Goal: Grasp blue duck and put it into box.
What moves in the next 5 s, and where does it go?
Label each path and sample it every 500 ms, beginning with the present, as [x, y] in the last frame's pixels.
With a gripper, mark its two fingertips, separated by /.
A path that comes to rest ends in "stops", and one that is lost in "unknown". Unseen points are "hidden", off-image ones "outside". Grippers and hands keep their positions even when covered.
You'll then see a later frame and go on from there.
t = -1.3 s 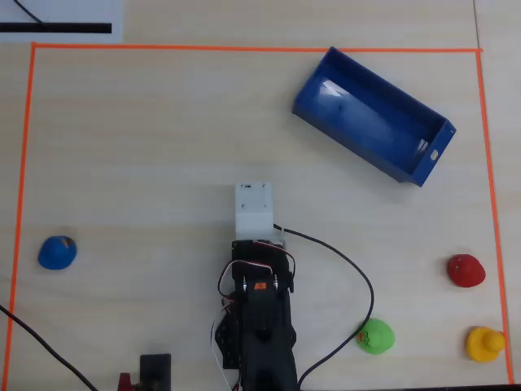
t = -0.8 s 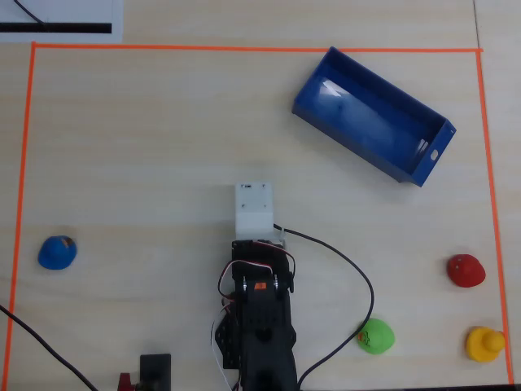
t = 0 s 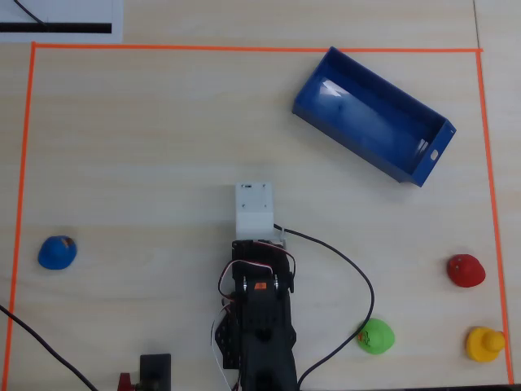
gripper: [256, 244]/[256, 244] [257, 244]/[257, 244] [257, 243]/[257, 243] [183, 258]/[175, 262] [88, 256]/[54, 277] [88, 248]/[54, 267] [68, 240]/[32, 257] [82, 245]/[48, 260] [78, 250]/[65, 256] [80, 193]/[71, 196] [299, 34]/[291, 30]

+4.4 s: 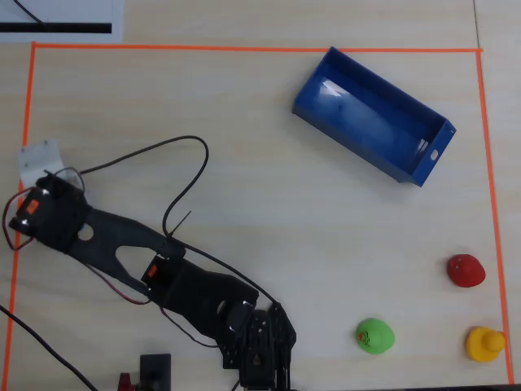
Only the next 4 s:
gripper: [77, 221]/[68, 224] [233, 50]/[224, 47] [408, 64]/[402, 59] [395, 110]/[390, 105] [387, 122]/[378, 115] [399, 106]/[366, 82] [285, 121]/[285, 121] [252, 229]/[252, 229] [256, 243]/[255, 243]

